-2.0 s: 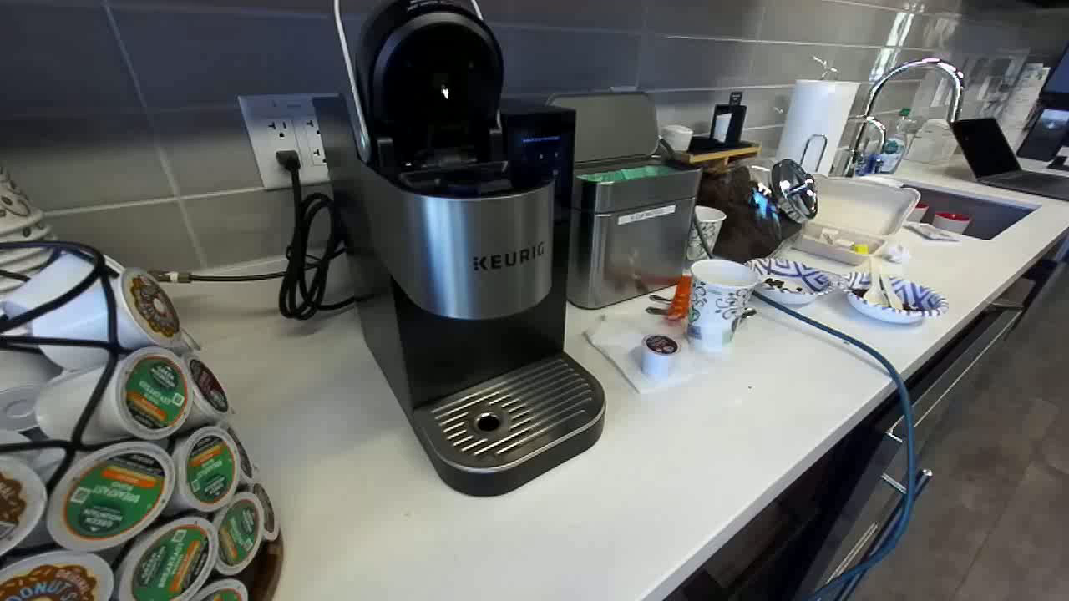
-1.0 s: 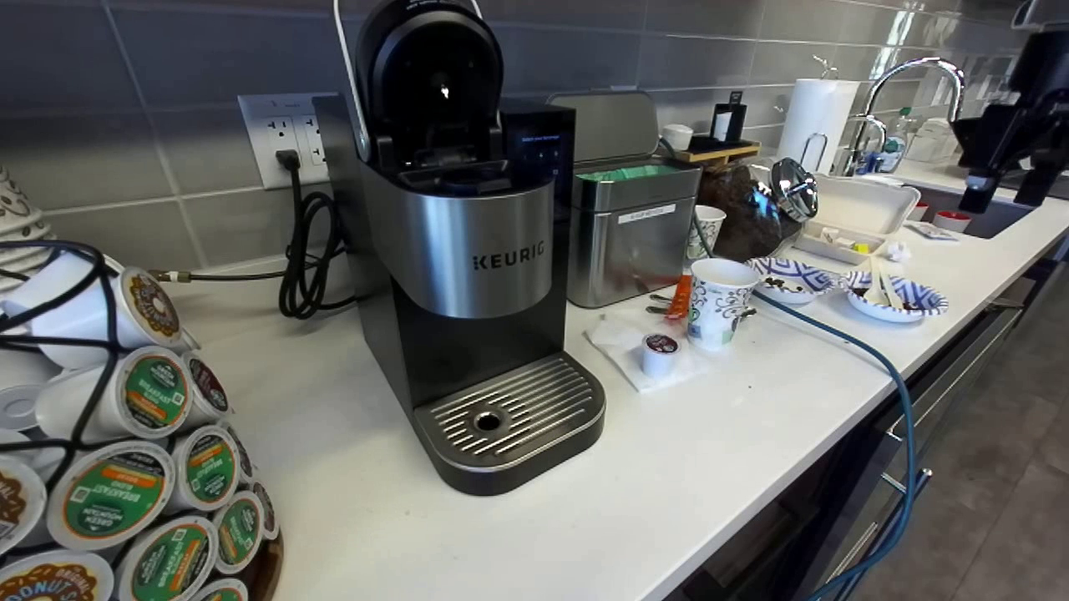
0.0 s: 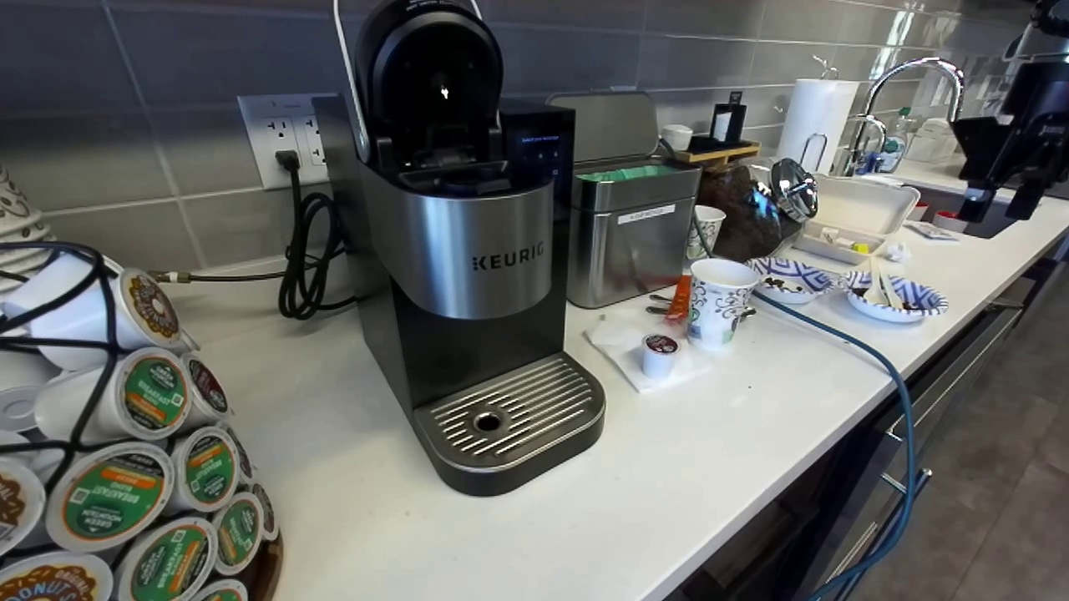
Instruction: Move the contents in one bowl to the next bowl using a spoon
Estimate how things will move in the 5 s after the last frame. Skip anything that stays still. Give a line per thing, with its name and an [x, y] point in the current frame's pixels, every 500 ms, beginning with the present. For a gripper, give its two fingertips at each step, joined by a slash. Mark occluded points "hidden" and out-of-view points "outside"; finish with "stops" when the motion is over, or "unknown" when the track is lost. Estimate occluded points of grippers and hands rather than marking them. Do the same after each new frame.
gripper: [1014, 219]/[971, 223] [1046, 213]/[1037, 214] [1043, 204]/[1046, 197] [1022, 195]/[1041, 181] [976, 232]/[999, 213] [940, 241]/[943, 223] [903, 251]/[899, 234] [884, 262]/[873, 243] [876, 264]/[868, 243] [865, 267]/[858, 245] [863, 271]/[857, 250]

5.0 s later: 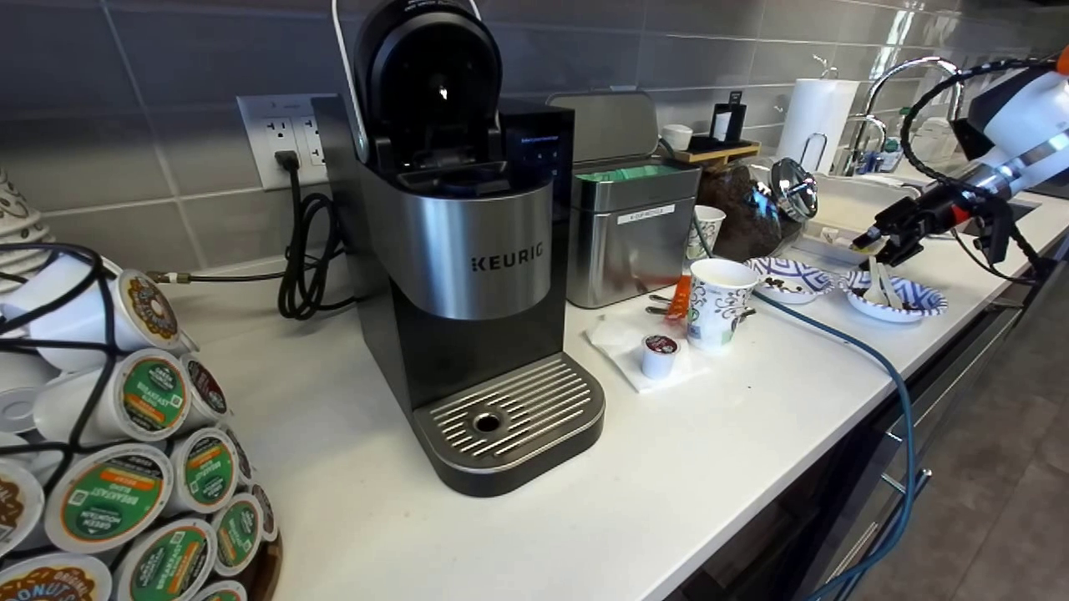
gripper: [863, 271]/[857, 250] [861, 269]/[857, 250] [859, 271]/[855, 252] [864, 271]/[861, 252] [865, 272]/[863, 257] [860, 264]/[860, 262] [861, 269]/[859, 256] [863, 271]/[861, 245] [853, 269]/[852, 245] [843, 264]/[842, 256] [837, 271]/[837, 263]

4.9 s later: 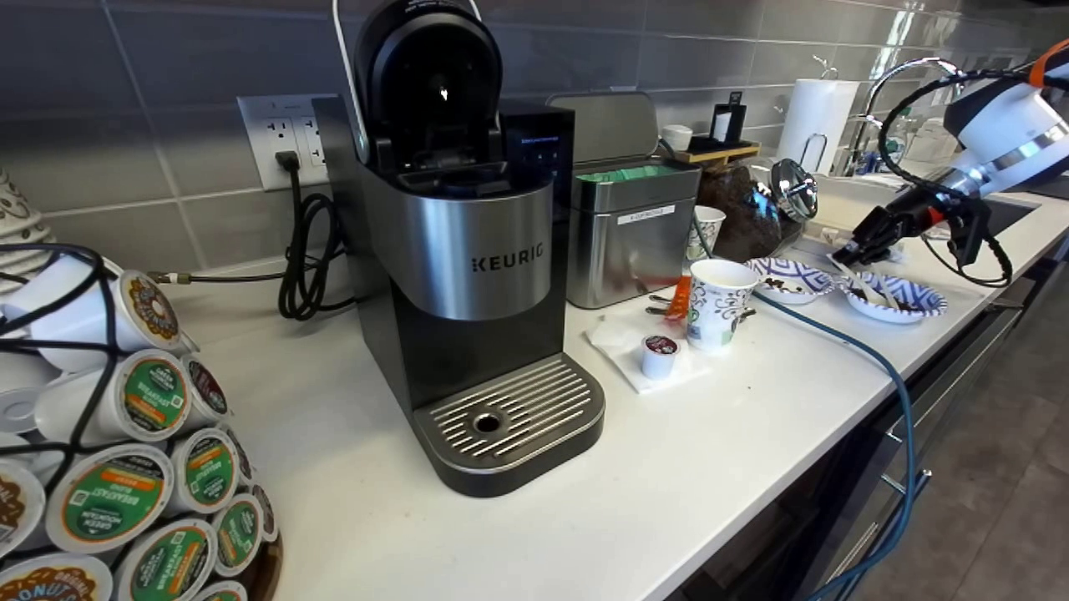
white plastic spoon: [860, 280] [865, 284] [867, 284] [874, 270] [883, 244] [903, 255] [909, 254] [907, 255] [875, 267] [871, 274] [889, 272]
white plastic utensil: [884, 292] [885, 294] [887, 294] [891, 294] [892, 294] [892, 294] [892, 294] [892, 294] [892, 294] [892, 288] [907, 286]
gripper: [838, 269]/[837, 263] [837, 279]/[835, 262] [833, 274]/[833, 272] [838, 258]/[838, 257] [856, 221]/[856, 220] [886, 231]/[886, 229] [888, 229]/[888, 227] [888, 229]/[888, 227] [858, 241]/[858, 240] [857, 251]/[856, 250] [892, 244]/[891, 243]

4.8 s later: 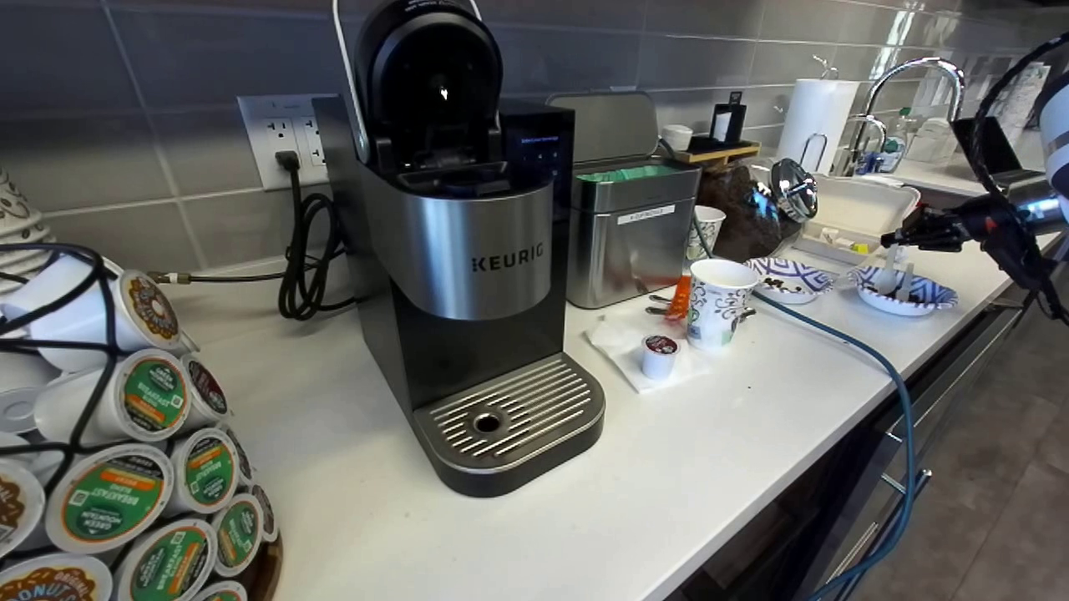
white plastic spoon: [887, 272] [892, 272] [880, 277] [867, 282] [857, 285] [859, 282] [861, 280] [866, 271] [871, 246] [855, 225] [821, 218]
white plastic utensil: [905, 285] [910, 287] [898, 289] [885, 292] [875, 294] stops
blue patterned paper bowl: [904, 292] [910, 292] [899, 294] [887, 296] stops
gripper: [882, 244]/[880, 243] [887, 242]/[885, 241] [856, 242]/[855, 241] [843, 259]/[842, 257] [841, 269]/[840, 268] [845, 269]/[844, 267] [845, 261]/[845, 259] [850, 253]/[850, 251] [864, 225]/[864, 223] [847, 195]/[847, 193] [813, 194]/[812, 193]

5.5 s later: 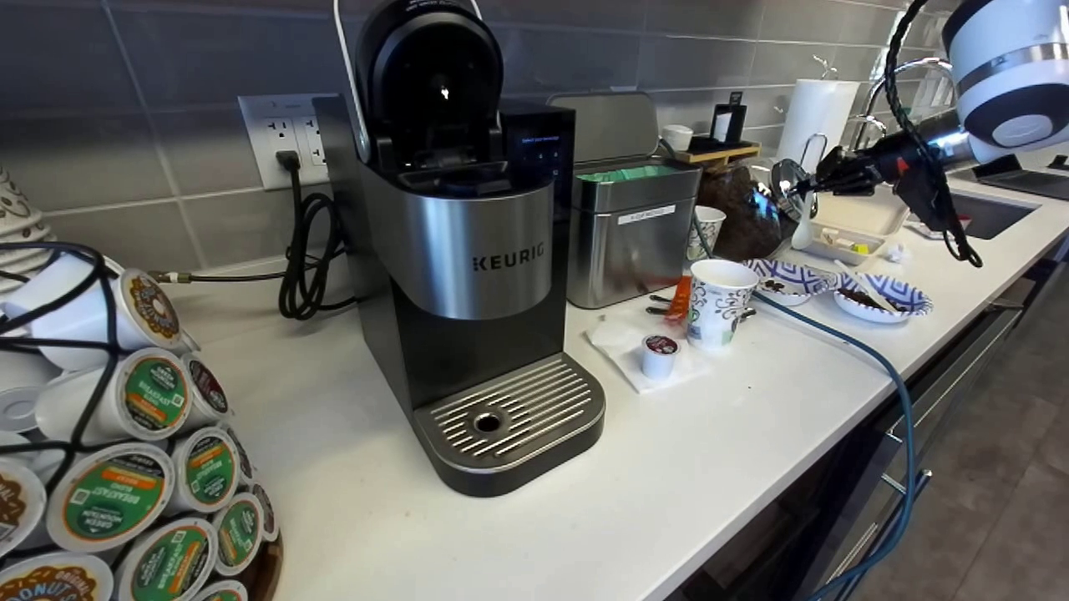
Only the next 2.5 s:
white plastic spoon: [803, 224] [830, 234] [879, 257] [870, 271] [862, 282] [860, 284]
gripper: [799, 191]/[797, 190] [824, 203]/[823, 201] [864, 230]/[864, 229] [857, 250]/[857, 249] [860, 264]/[853, 254] [915, 272]/[885, 252]

